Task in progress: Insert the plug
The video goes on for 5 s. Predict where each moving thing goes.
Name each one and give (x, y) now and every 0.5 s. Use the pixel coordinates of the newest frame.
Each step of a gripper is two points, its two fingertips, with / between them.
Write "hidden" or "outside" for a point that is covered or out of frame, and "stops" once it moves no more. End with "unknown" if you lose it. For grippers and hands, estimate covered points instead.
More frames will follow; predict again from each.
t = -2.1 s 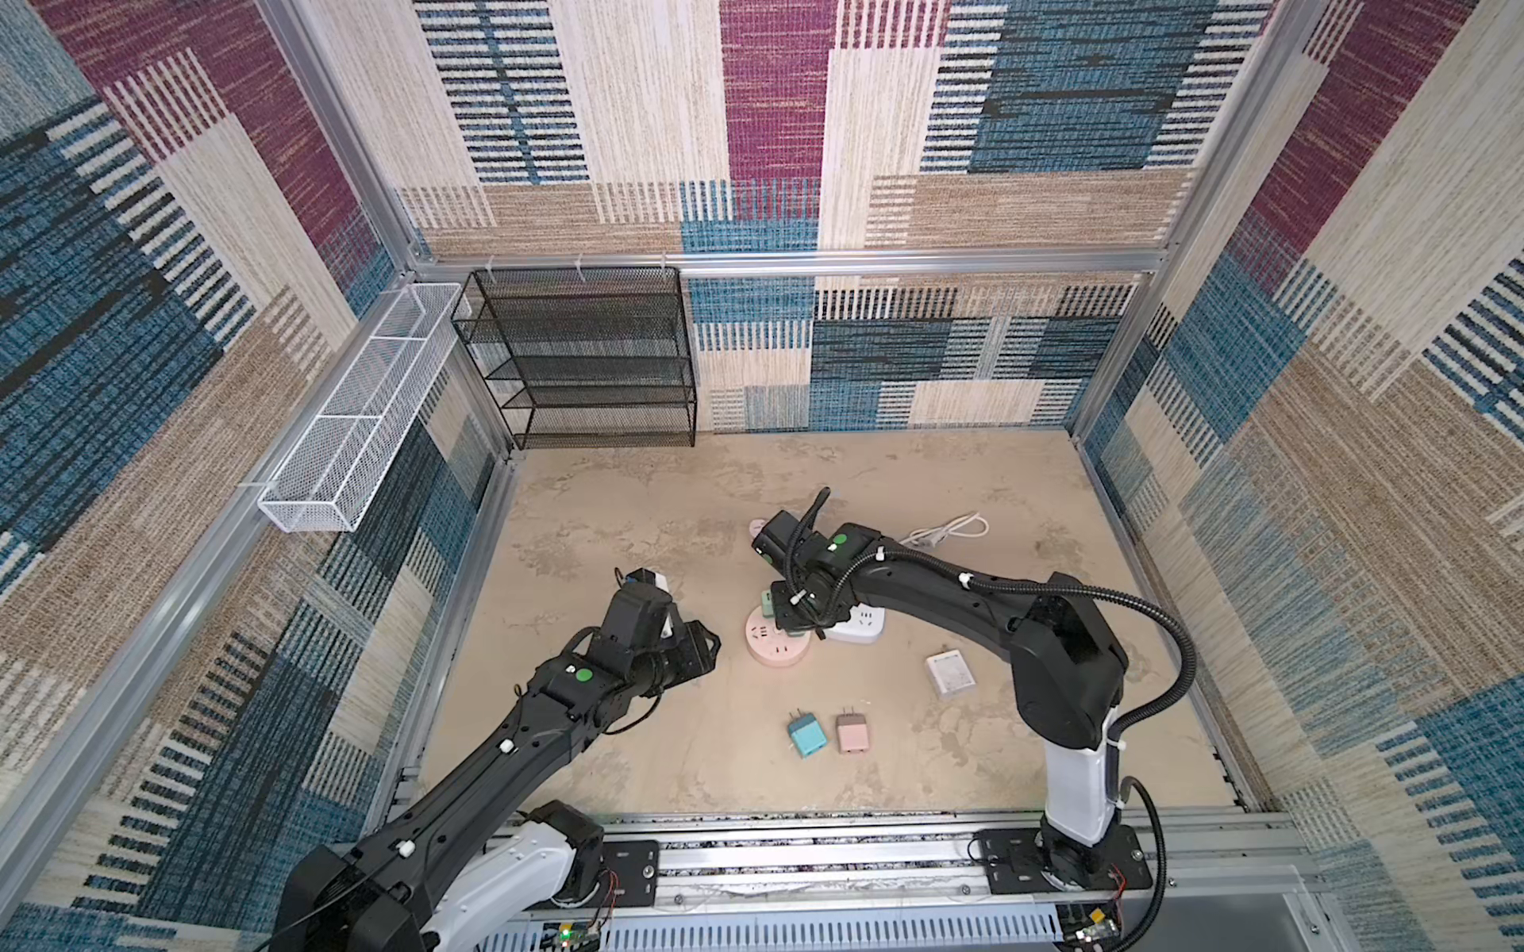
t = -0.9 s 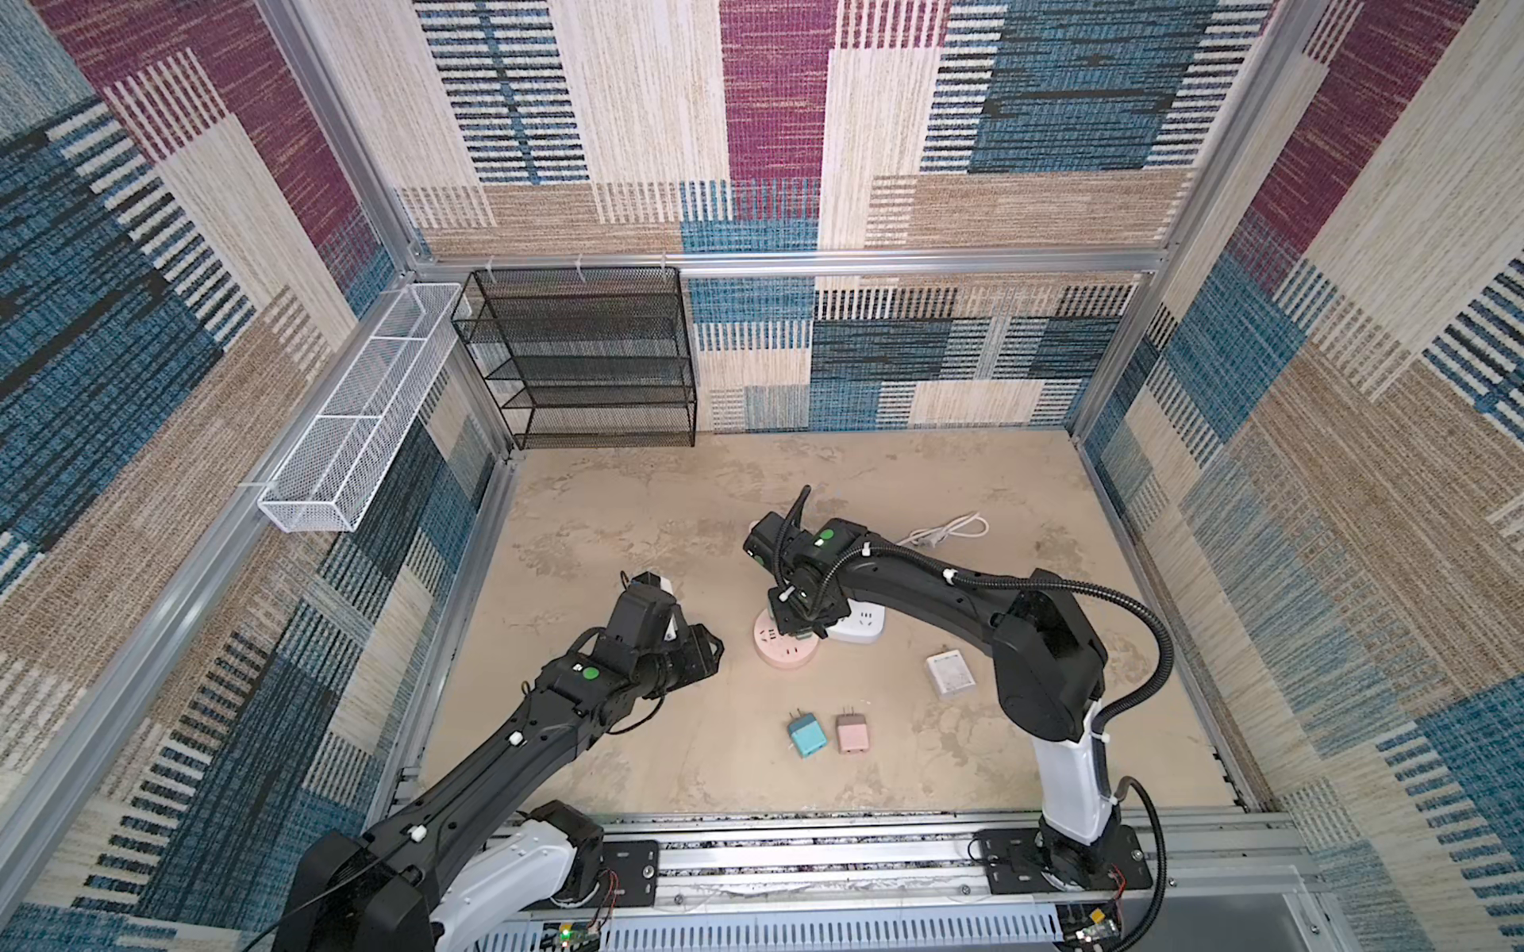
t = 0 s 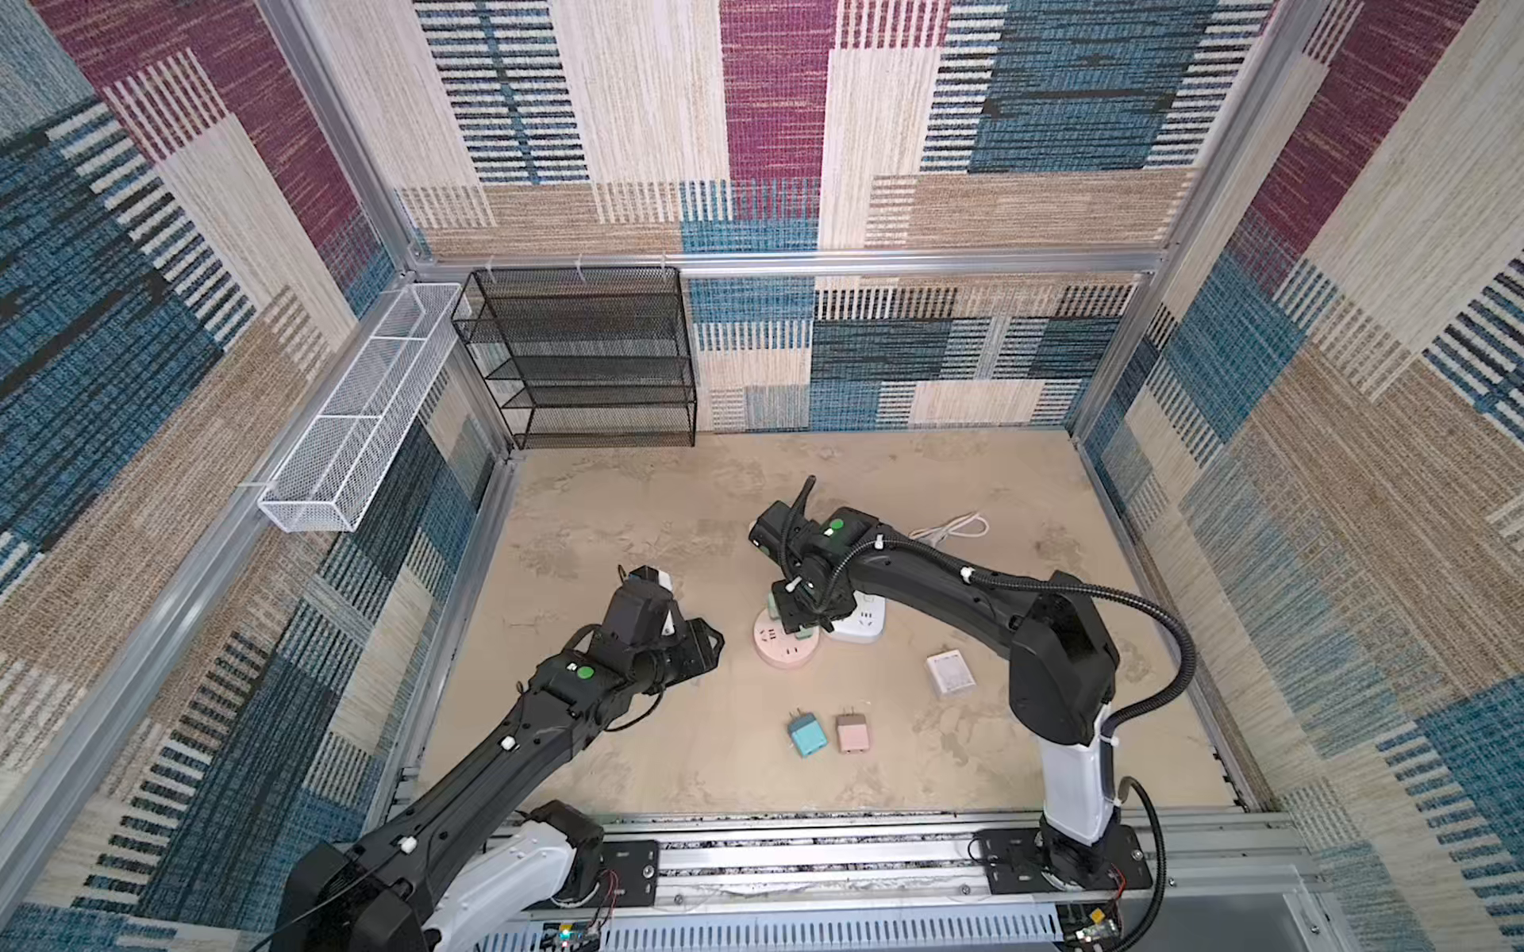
pink plug: (853, 733) (853, 733) (853, 733) hidden hidden hidden hidden hidden (793, 668) (783, 664) hidden
robot's left gripper: (695, 651)/(722, 640) (698, 653)/(726, 643) (703, 658)/(731, 648) (701, 662)/(729, 653) (702, 662)/(730, 653) (702, 662)/(729, 653) (702, 654)/(729, 647) (733, 654)/(758, 650) (752, 652)/(775, 649) (763, 661)/(785, 659) (769, 663)/(788, 659)
robot's right gripper: (790, 621)/(821, 612) (840, 664)/(869, 661) (843, 720)/(879, 715) (839, 748)/(876, 742) (836, 752)/(869, 746) (842, 753)/(869, 747) (859, 734)/(885, 724) (827, 695)/(849, 677) (797, 698)/(816, 678) (783, 691)/(802, 670) (776, 692)/(794, 671)

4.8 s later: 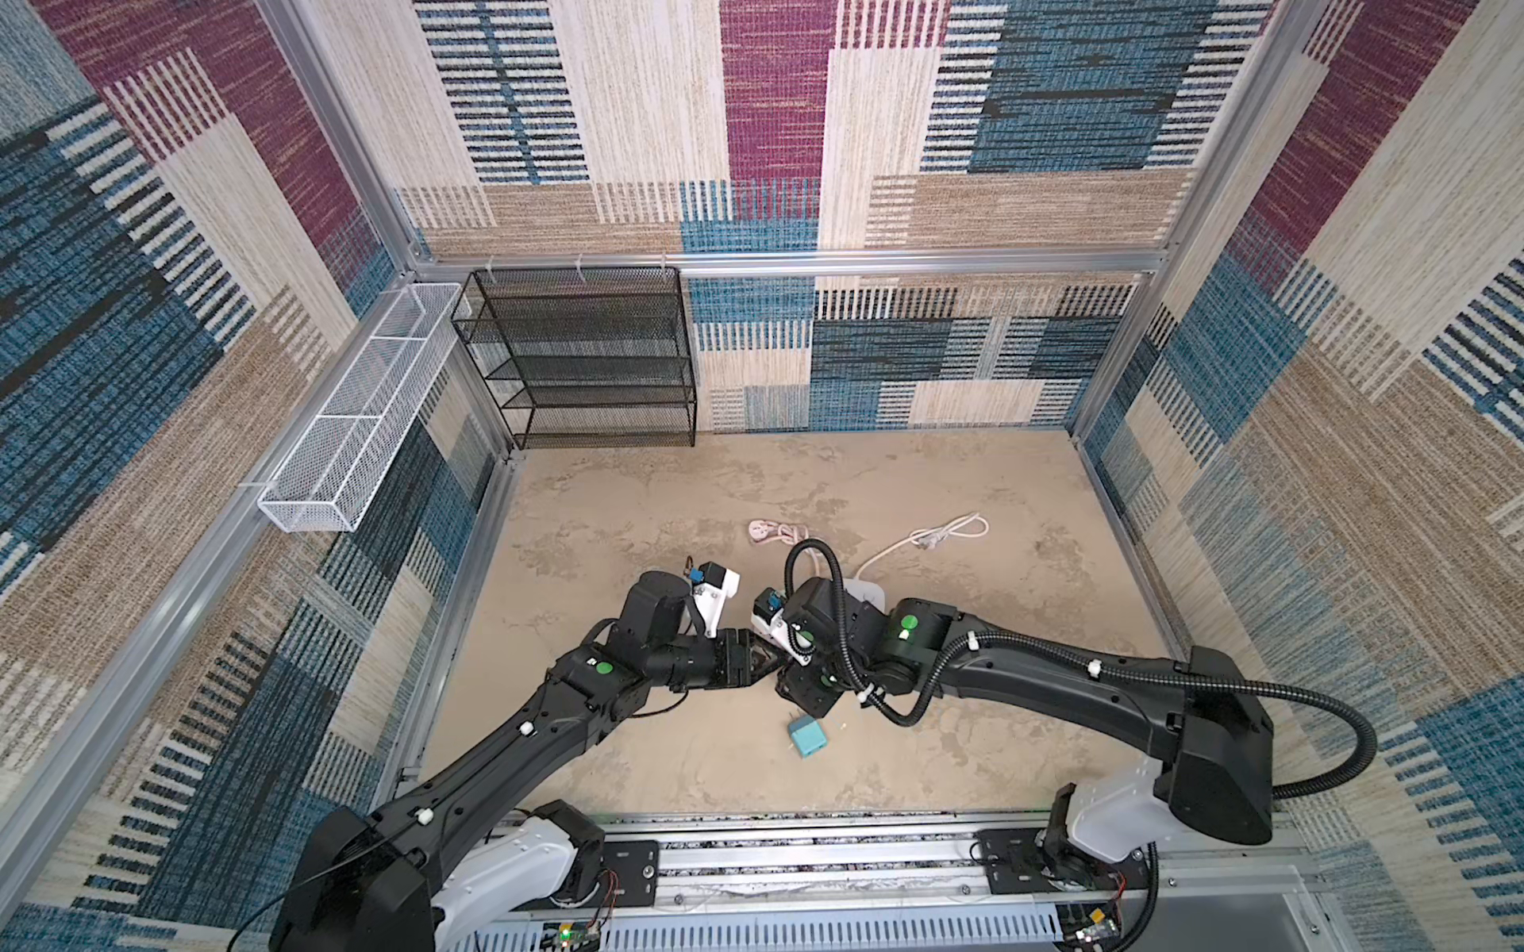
pink plug: hidden hidden hidden (738, 581) (745, 560) (752, 536) (753, 530) (754, 528) (763, 534) (774, 541) (782, 556)
robot's left gripper: (766, 662)/(786, 658) (772, 662)/(785, 660) (774, 663)/(785, 661) (729, 611)/(740, 607) (727, 555)/(734, 548) (740, 539)/(741, 530) (741, 534)/(741, 526) (743, 532)/(742, 525) (741, 532)/(741, 525) (660, 580)/(716, 555) (638, 656)/(702, 643)
robot's right gripper: (779, 692)/(797, 671) (775, 691)/(793, 671) (776, 692)/(795, 670) (780, 616)/(819, 594) (795, 549)/(814, 551) (781, 535)/(792, 540) (769, 532)/(775, 537) (756, 527)/(759, 532) (755, 530)/(757, 534) (774, 522)/(786, 524) (773, 568)/(789, 567)

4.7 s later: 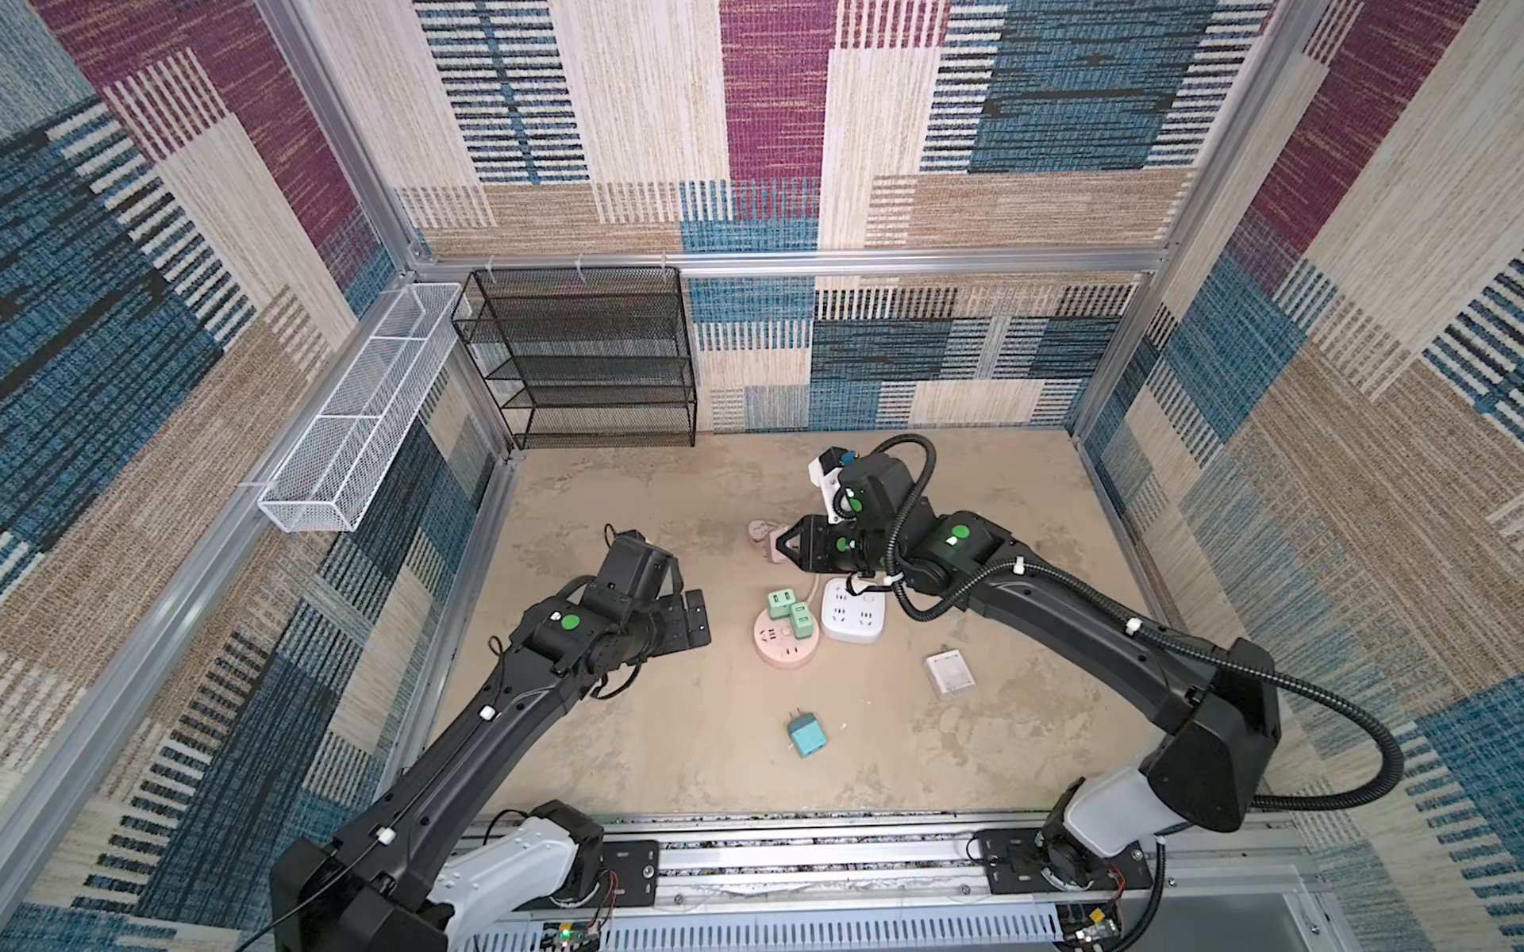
robot's left gripper: (641, 633)/(705, 618) (656, 654)/(715, 642) (654, 652)/(714, 637) (653, 659)/(712, 644) stops
robot's right gripper: (777, 544)/(791, 545) (781, 574)/(797, 573) (778, 584)/(795, 583) (768, 606)/(784, 604) (772, 622)/(788, 618) stops

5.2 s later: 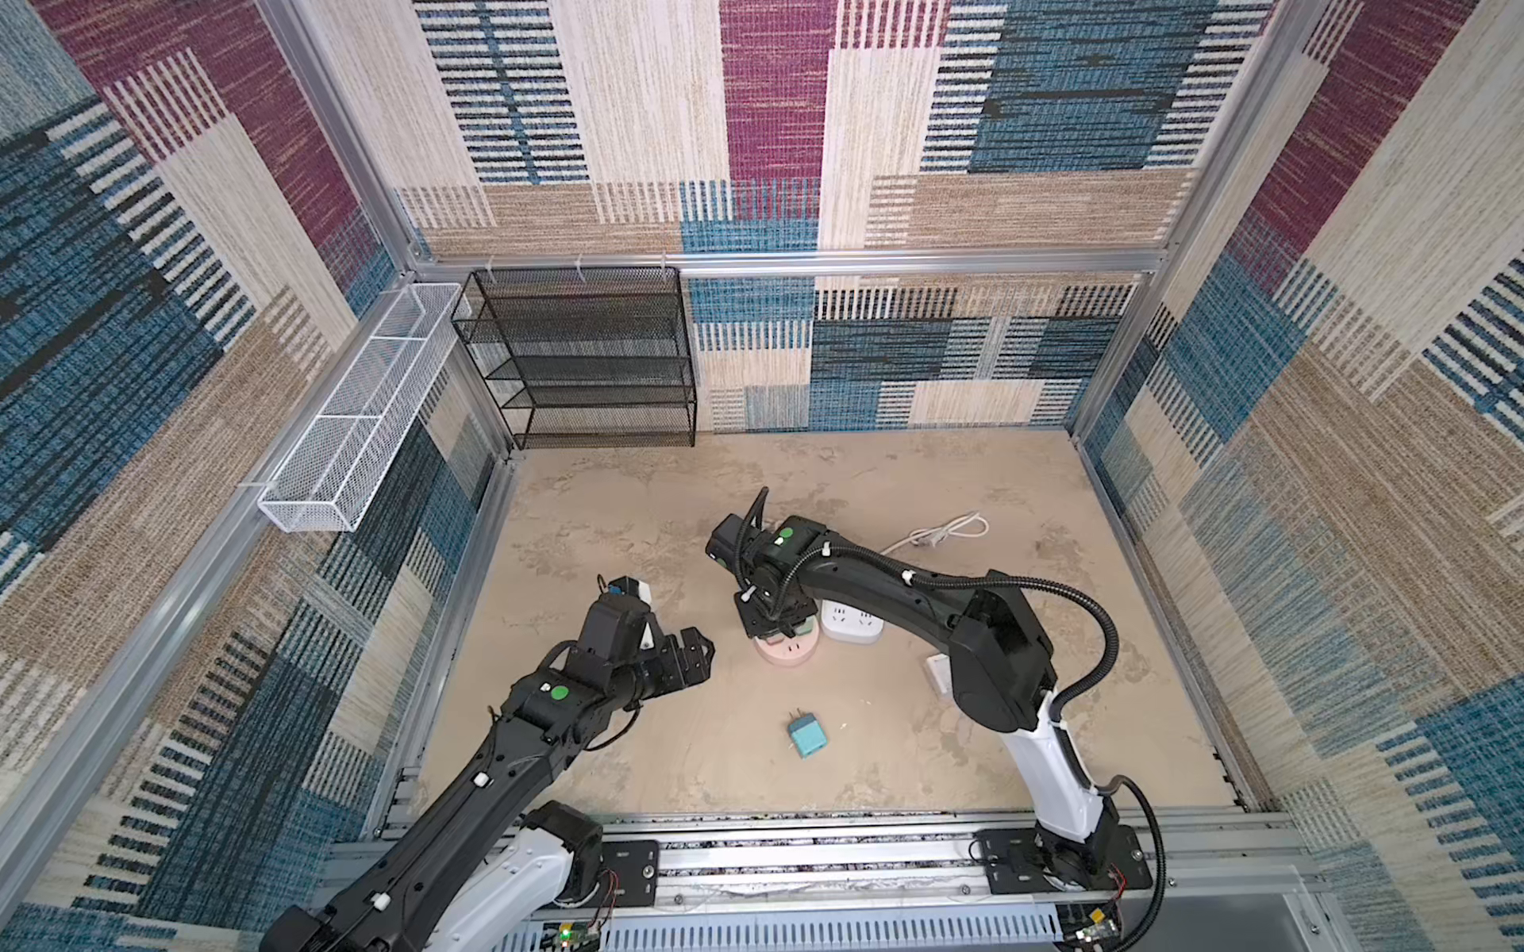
robot's left gripper: (658, 666)/(712, 648) (659, 659)/(711, 639) (656, 647)/(709, 629) (647, 645)/(702, 621) (660, 636)/(713, 615) (659, 641)/(711, 620) (658, 645)/(710, 624) (662, 647)/(713, 626) stops
robot's right gripper: (766, 632)/(781, 626) (757, 625)/(779, 617) (751, 592)/(784, 583) (809, 572)/(842, 571) (826, 586)/(858, 585) (818, 590)/(847, 587) (827, 601)/(857, 597) (814, 616)/(843, 609) (802, 703)/(830, 692) (790, 730)/(821, 715) (795, 744)/(824, 729)

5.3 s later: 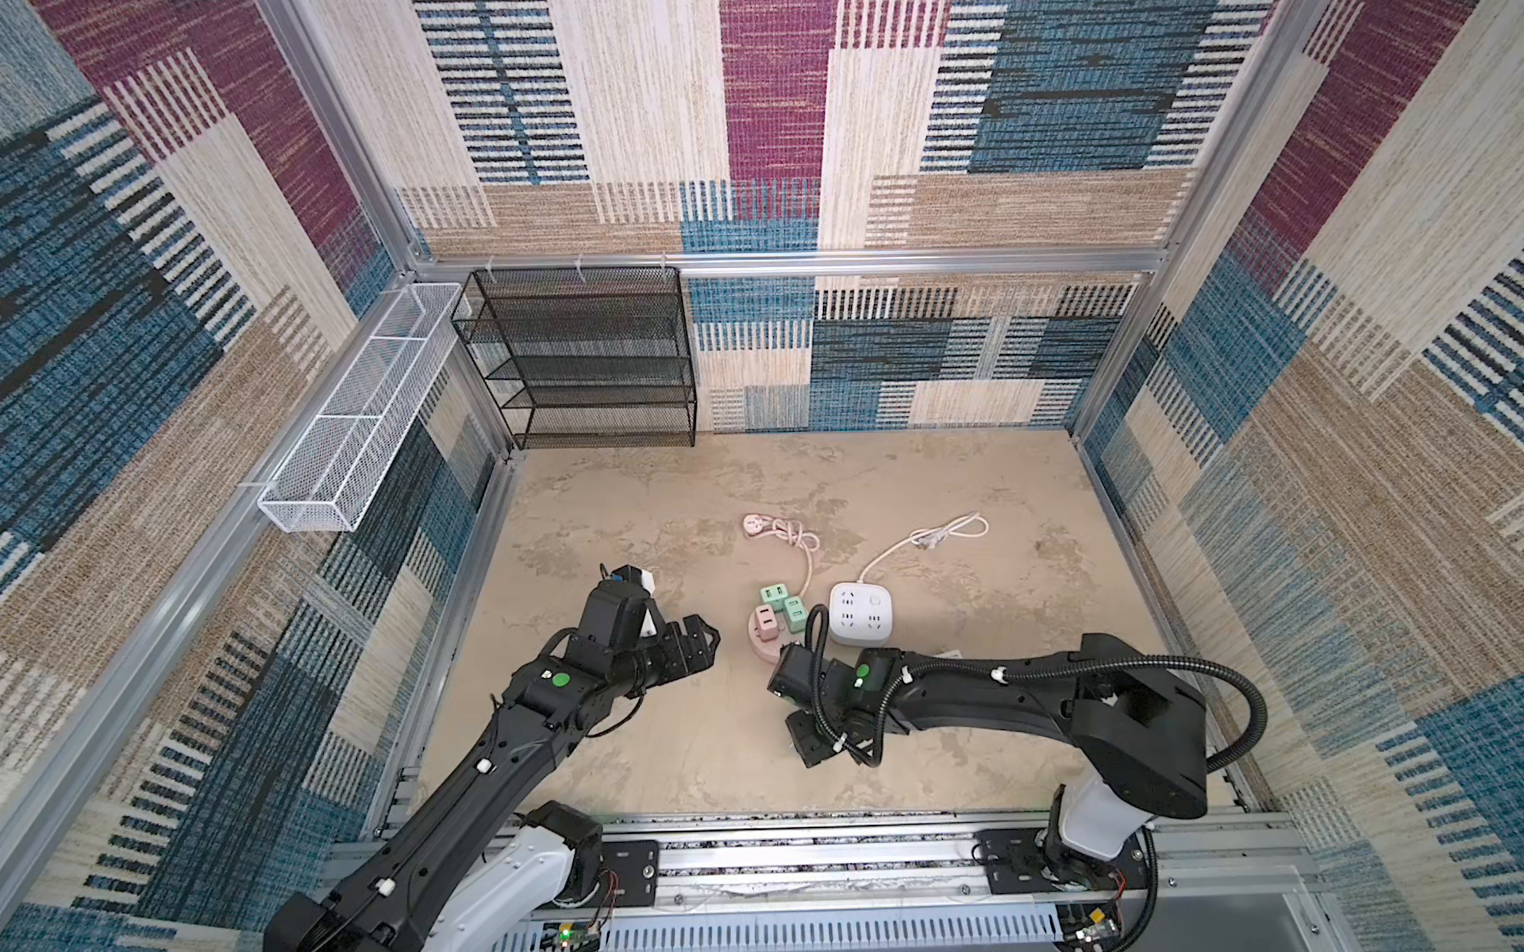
teal plug: hidden hidden (801, 700) (775, 674) (766, 674) (762, 676) hidden hidden hidden (750, 640) (752, 625)
robot's left gripper: (666, 656)/(717, 637) (668, 656)/(717, 637) (697, 670)/(733, 657) (728, 677)/(755, 667) (743, 679)/(763, 668) (755, 672)/(766, 665) (755, 670)/(766, 663) (753, 670)/(766, 662) (756, 669)/(765, 664) (743, 648)/(751, 639) (743, 625)/(743, 611)
robot's right gripper: (798, 747)/(826, 733) (800, 744)/(821, 733) (798, 715)/(820, 698) (769, 696)/(789, 677) (758, 697)/(778, 677) (756, 700)/(775, 679) (756, 695)/(775, 674) (754, 690)/(773, 669) (754, 689)/(773, 669) (768, 648)/(806, 616) (779, 628)/(812, 593)

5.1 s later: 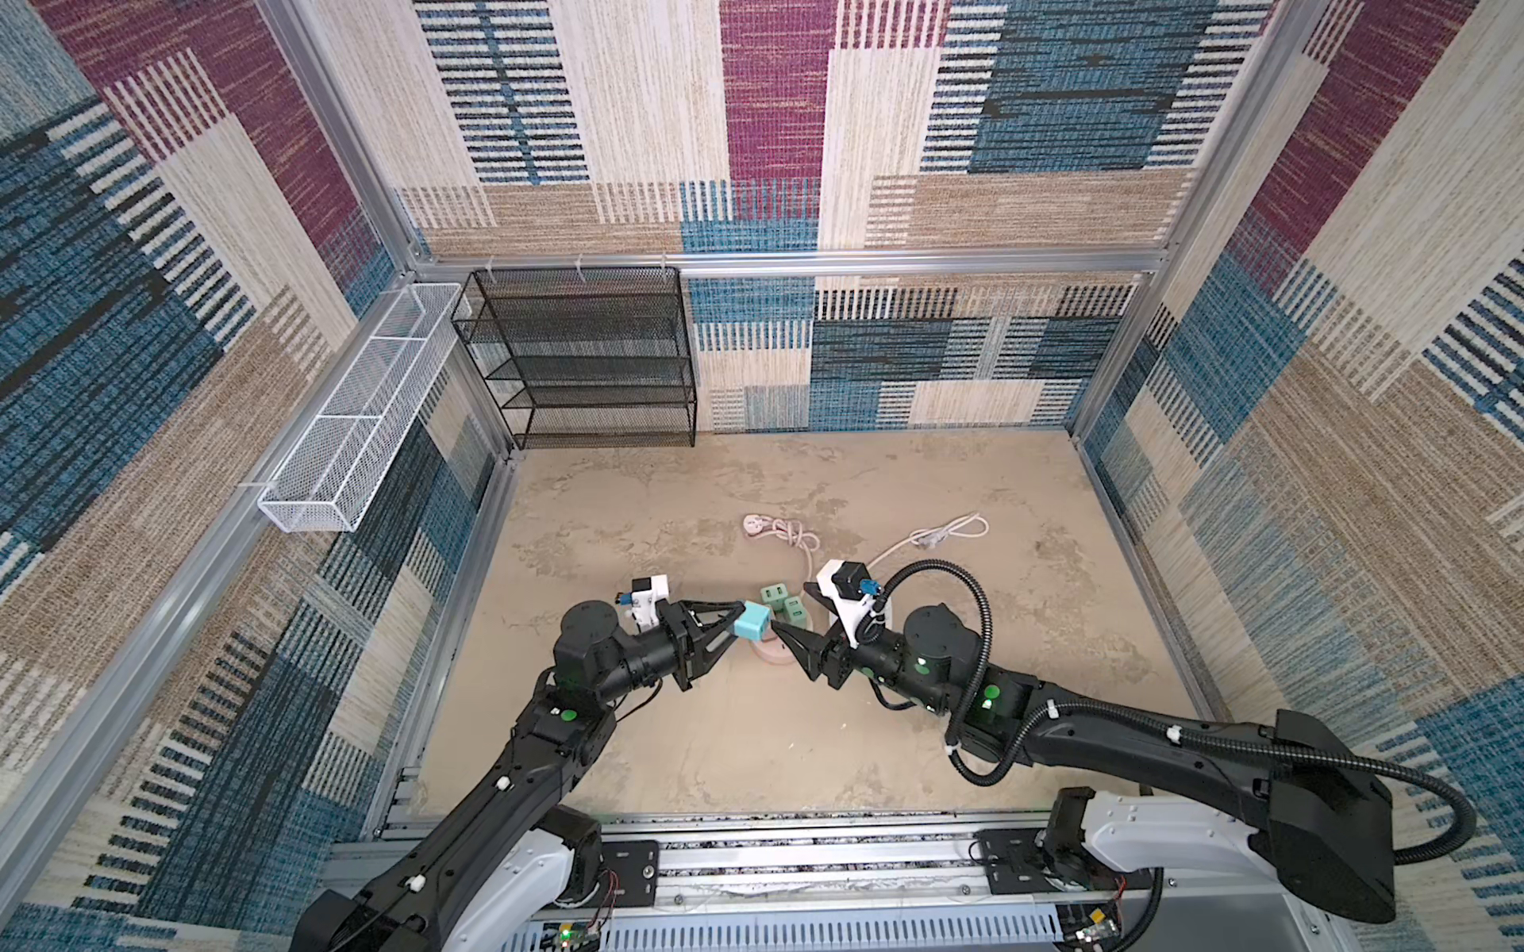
teal plug: (753, 621) (750, 612) (749, 608) (743, 605) (747, 595) (788, 550) hidden hidden hidden (853, 596) (853, 597)
robot's left gripper: (743, 622)/(742, 608) (742, 616)/(739, 601) (741, 611)/(738, 597) (740, 605)/(736, 591) (715, 594)/(708, 568) (672, 585)/(687, 563) (703, 627)/(727, 625) (705, 641)/(731, 645) (714, 644)/(740, 649) stops
robot's right gripper: (772, 625)/(803, 589) (752, 626)/(777, 588) (742, 627)/(760, 597) (738, 617)/(753, 592) (742, 620)/(758, 598) (789, 549)/(815, 546) (837, 544)/(863, 547) (843, 578)/(870, 578) stops

